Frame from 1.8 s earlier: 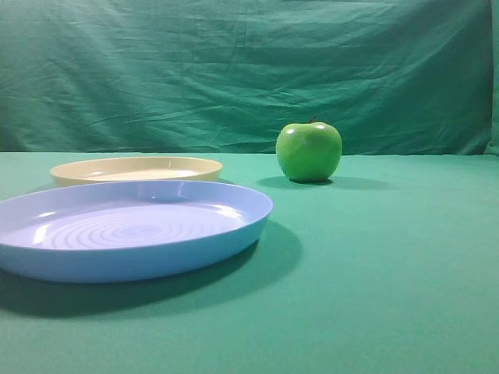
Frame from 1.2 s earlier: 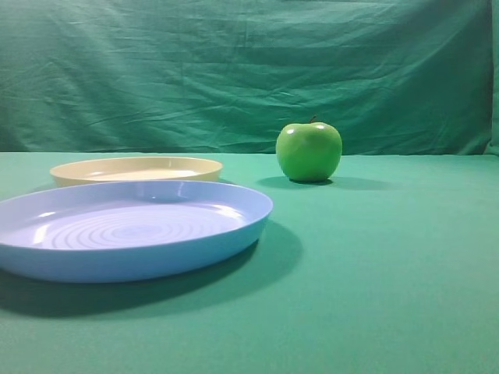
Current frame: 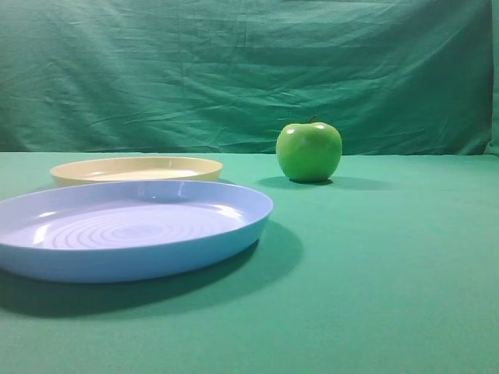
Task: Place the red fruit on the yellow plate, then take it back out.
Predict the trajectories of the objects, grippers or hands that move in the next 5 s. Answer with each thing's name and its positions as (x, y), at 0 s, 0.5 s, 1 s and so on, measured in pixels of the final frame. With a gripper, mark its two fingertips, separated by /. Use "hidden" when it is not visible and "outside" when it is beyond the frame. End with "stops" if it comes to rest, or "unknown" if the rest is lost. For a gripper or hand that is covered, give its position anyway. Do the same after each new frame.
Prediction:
red and yellow fruit: hidden hidden hidden hidden hidden hidden hidden (161, 80) (162, 133) (154, 157) (151, 160)
black robot gripper: outside outside outside outside outside outside outside (137, 86)/(183, 69) (133, 142)/(181, 127) (134, 122)/(189, 118) outside

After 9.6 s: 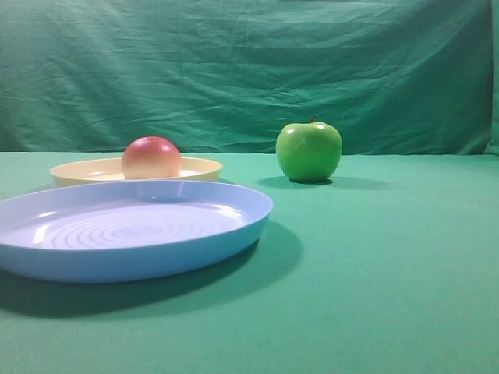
red and yellow fruit: (151, 160) (151, 160) (151, 160) (151, 160) (151, 160) (151, 160) (151, 159) (151, 147) (160, 71) hidden (446, 2)
black robot gripper: outside outside outside outside outside (127, 93)/(189, 102) (116, 143)/(186, 146) (127, 145)/(179, 137) (144, 77)/(184, 65) outside outside

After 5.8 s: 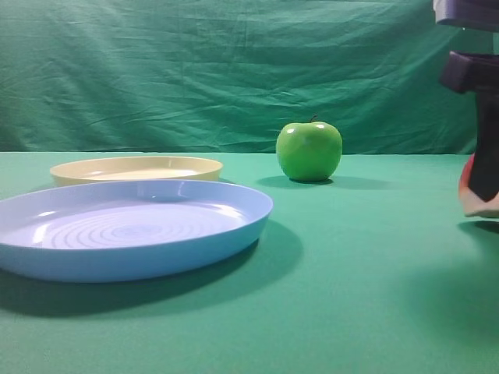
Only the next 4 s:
red and yellow fruit: (494, 184) (497, 200) stops
black robot gripper: (484, 200)/(497, 187) (450, 182)/(497, 173) (440, 35)/(497, 27) outside outside outside outside outside outside

